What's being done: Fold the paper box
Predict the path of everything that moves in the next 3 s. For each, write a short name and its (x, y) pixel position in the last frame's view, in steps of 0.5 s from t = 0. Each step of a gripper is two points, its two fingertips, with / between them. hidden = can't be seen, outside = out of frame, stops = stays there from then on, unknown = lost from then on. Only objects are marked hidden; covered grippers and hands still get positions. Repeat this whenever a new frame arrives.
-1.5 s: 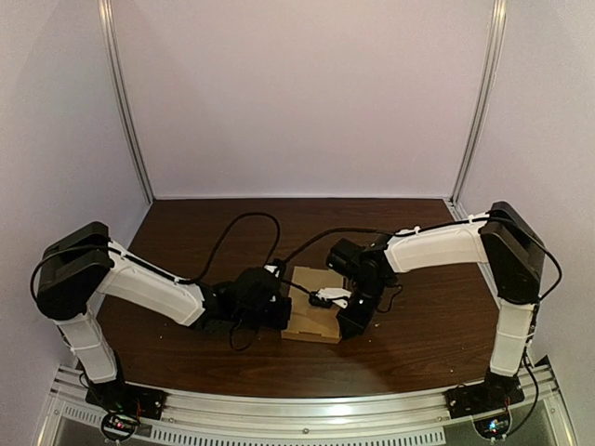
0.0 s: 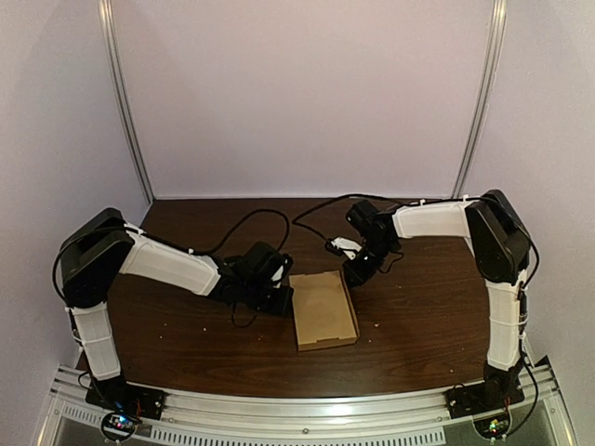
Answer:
left gripper: (287, 314)/(290, 311) (287, 308)/(289, 305) (286, 302)/(289, 299) (285, 296)/(288, 293) (273, 305)/(276, 302) (269, 346)/(273, 343) (282, 343)/(285, 340)
right gripper: (348, 285)/(351, 287) (346, 284)/(349, 286) (344, 283)/(347, 285) (342, 282)/(345, 283) (364, 292)/(367, 294) (358, 335)/(361, 336) (346, 340)/(349, 342)

